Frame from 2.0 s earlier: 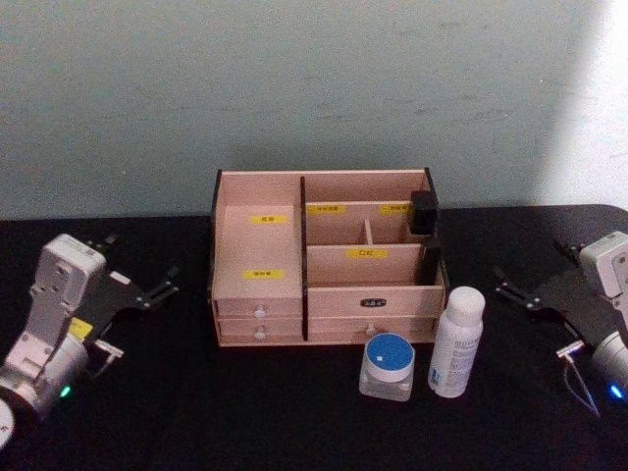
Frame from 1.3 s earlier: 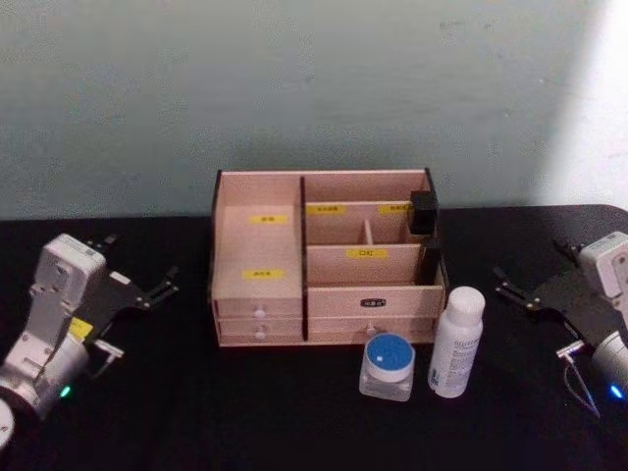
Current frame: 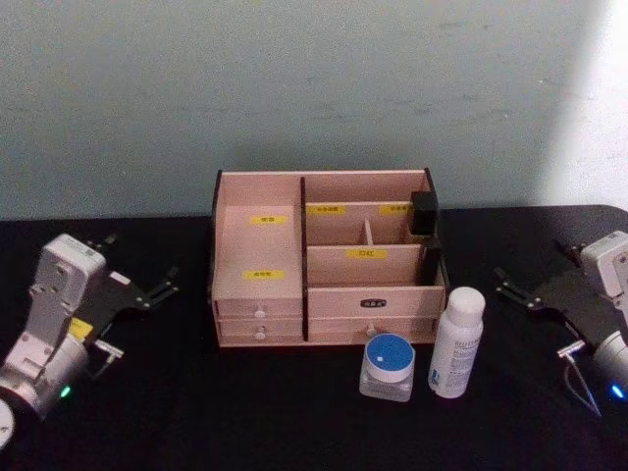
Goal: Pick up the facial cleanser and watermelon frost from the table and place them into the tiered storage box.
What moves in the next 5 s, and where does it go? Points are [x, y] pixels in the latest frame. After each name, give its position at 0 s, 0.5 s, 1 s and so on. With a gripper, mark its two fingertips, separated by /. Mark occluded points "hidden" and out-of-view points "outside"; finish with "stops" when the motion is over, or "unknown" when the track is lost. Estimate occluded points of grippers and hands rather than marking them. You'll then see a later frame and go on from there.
white facial cleanser bottle: [456, 344] [456, 344] [456, 344] [456, 344] [456, 344] [456, 344] [456, 344] [456, 344] [456, 344] [457, 343] [459, 329]
robot's right gripper: [500, 270]/[558, 239] [504, 289]/[560, 255] [510, 340]/[560, 301] [497, 374]/[540, 331] [467, 379]/[508, 335] [446, 367]/[484, 324] [431, 358]/[469, 316] [427, 355]/[465, 313] [428, 352]/[463, 314] [434, 345]/[457, 320] [435, 343]/[458, 317]

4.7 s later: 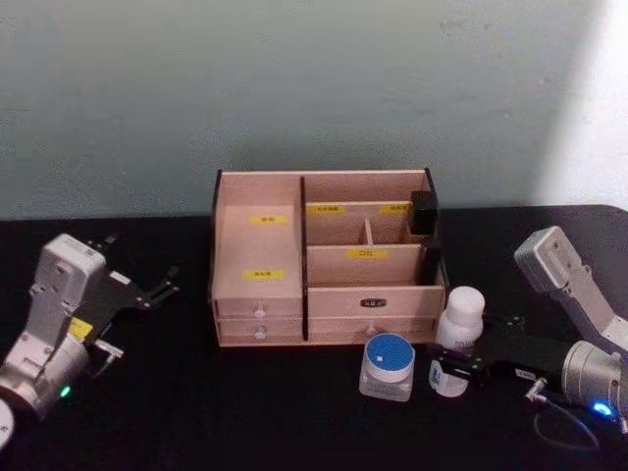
white facial cleanser bottle: [457, 342] [460, 320] [435, 254] [394, 195] [366, 181] [351, 177] [347, 184] [345, 192] [344, 202] [343, 213] [344, 221]
robot's right gripper: [434, 345]/[457, 320] [437, 334]/[459, 308] [420, 260]/[444, 233] [374, 200]/[399, 176] [338, 183]/[362, 162] [329, 178]/[354, 158] [325, 186]/[349, 166] [324, 191]/[347, 171] [320, 205]/[343, 185] [320, 214]/[343, 194] [323, 221]/[346, 201]

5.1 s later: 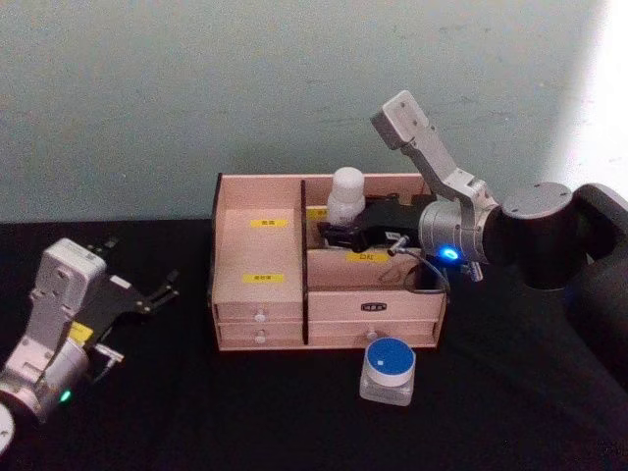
robot's right gripper: [323, 221]/[346, 201] [317, 226]/[350, 197] [316, 228]/[354, 194] [325, 211]/[365, 176] [369, 255]/[408, 215] [397, 341]/[432, 294] [392, 378]/[425, 328] [383, 376]/[416, 329] [377, 372]/[409, 327] [370, 370]/[402, 326] [369, 370]/[401, 327]

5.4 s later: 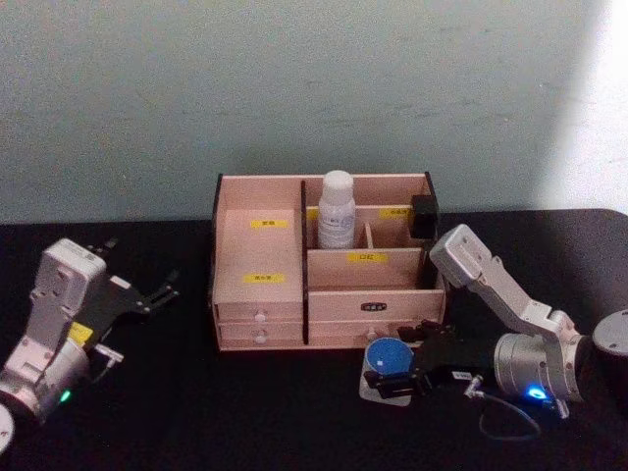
clear jar with blue lid: [388, 369] [388, 370] [391, 368] [395, 359] [362, 309] [329, 258] [288, 239] [271, 238] [262, 240] [261, 244] [260, 246]
robot's right gripper: [369, 371]/[401, 327] [371, 368]/[399, 330] [373, 364]/[396, 333] [379, 358]/[402, 327] [364, 310]/[387, 277] [318, 258]/[342, 226] [274, 233]/[298, 203] [256, 230]/[280, 202] [246, 233]/[269, 205] stops

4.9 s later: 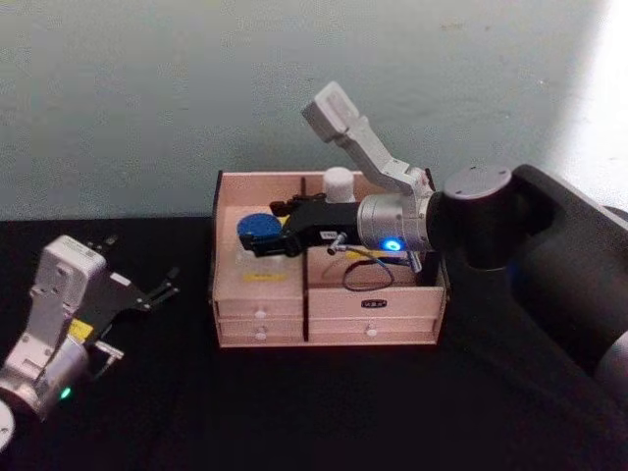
robot's right gripper: [245, 235]/[271, 206] [242, 240]/[276, 203] [243, 231]/[278, 194] [257, 215]/[292, 176] [327, 246]/[361, 204] [412, 252]/[455, 216] [478, 231]/[533, 205] [474, 250]/[530, 226] [463, 261]/[517, 238] stops

